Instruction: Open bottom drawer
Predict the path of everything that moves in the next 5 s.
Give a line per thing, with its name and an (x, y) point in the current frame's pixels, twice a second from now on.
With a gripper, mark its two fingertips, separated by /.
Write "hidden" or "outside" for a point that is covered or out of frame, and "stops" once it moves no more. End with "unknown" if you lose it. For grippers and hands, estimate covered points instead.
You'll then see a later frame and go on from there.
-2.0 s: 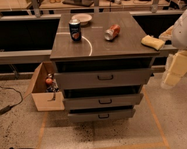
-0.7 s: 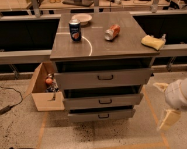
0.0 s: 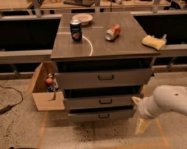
robot gripper: (132, 97)/(137, 134) (132, 94)/(134, 130) (133, 98)/(134, 134) (132, 109)/(133, 141) (126, 114)/(128, 144) (122, 117)/(124, 145) (119, 116)/(122, 143) (118, 113)/(121, 139) (116, 110)/(120, 135) (115, 108)/(119, 131) (114, 108)/(117, 127)

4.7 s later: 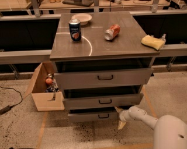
gray drawer with black handle: (102, 114) (102, 115) (102, 116) (102, 118) (103, 123) (103, 124) stops
robot gripper: (115, 107)/(118, 129) (114, 109)/(117, 126) (113, 111)/(115, 122) (114, 116)/(116, 124) (114, 121)/(120, 138) (113, 117)/(119, 137) (113, 116)/(117, 131) (113, 118)/(114, 123) (113, 120)/(113, 122) (112, 121)/(113, 123) (112, 124)/(113, 126)

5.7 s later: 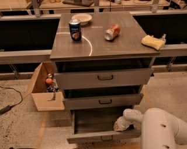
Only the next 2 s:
gray drawer with black handle: (104, 125) (104, 129) (105, 131) stops
robot gripper: (114, 128)/(115, 130) (115, 136)/(116, 138) (116, 145)/(117, 147) (122, 139)/(123, 141) (127, 133)/(128, 135)

